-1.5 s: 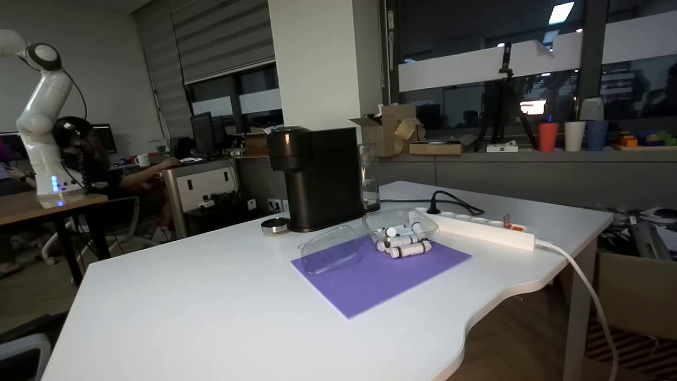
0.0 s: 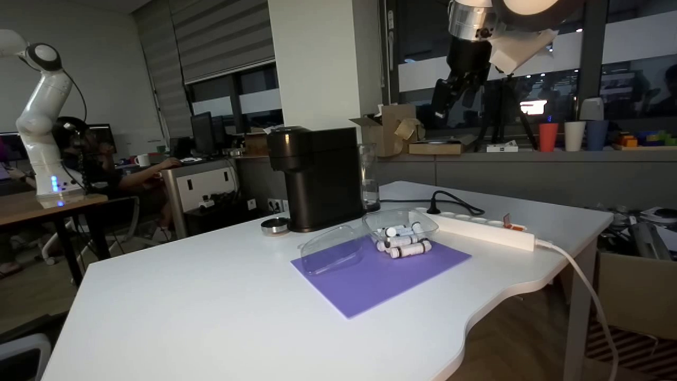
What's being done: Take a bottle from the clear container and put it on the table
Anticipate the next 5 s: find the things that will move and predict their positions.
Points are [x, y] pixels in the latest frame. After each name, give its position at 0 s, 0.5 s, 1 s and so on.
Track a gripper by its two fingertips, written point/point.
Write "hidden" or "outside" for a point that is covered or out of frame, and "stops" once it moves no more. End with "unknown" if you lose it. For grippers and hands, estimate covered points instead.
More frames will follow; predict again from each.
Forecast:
gripper: [464, 105]/[441, 123] [466, 93]/[442, 111] [447, 105]/[422, 121] [407, 160]/[381, 174] [406, 193]/[380, 209] [410, 204]/[383, 220] [411, 205]/[384, 221] [409, 208]/[383, 225] [403, 217]/[384, 229] [397, 225]/[390, 229] [401, 228]/[390, 233]

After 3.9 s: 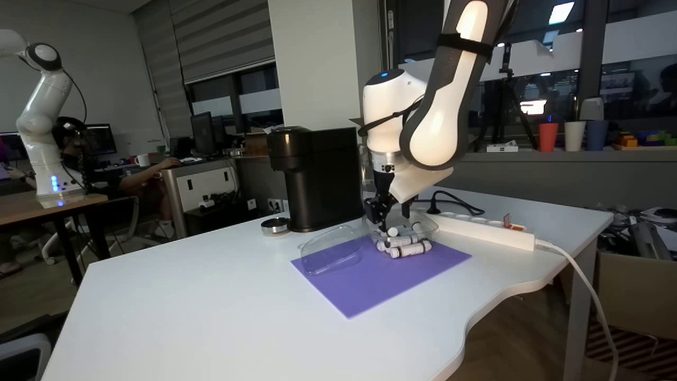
small white bottle with yellow band: [399, 231] [397, 230] [395, 230] [389, 226] [377, 214] [364, 203] [329, 224] [305, 252] [305, 267] [303, 276] [303, 276]
gripper: [404, 216]/[383, 229] [397, 225]/[389, 229] [401, 227]/[389, 233] [399, 225]/[391, 228] [389, 188]/[382, 191] [379, 182]/[372, 183] [337, 232]/[330, 235] [308, 249]/[301, 254] [312, 263]/[302, 268] [309, 274]/[298, 279] [312, 275]/[296, 282]

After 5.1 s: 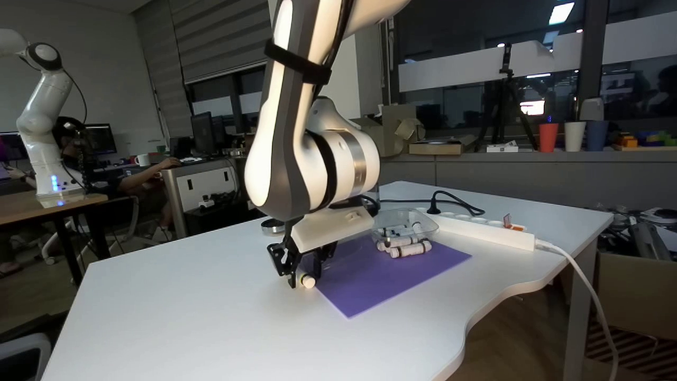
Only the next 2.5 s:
gripper: [315, 274]/[293, 283] [318, 266]/[280, 281] [316, 258]/[279, 272] [315, 259]/[278, 274] [315, 259]/[278, 273] [298, 222]/[258, 233]

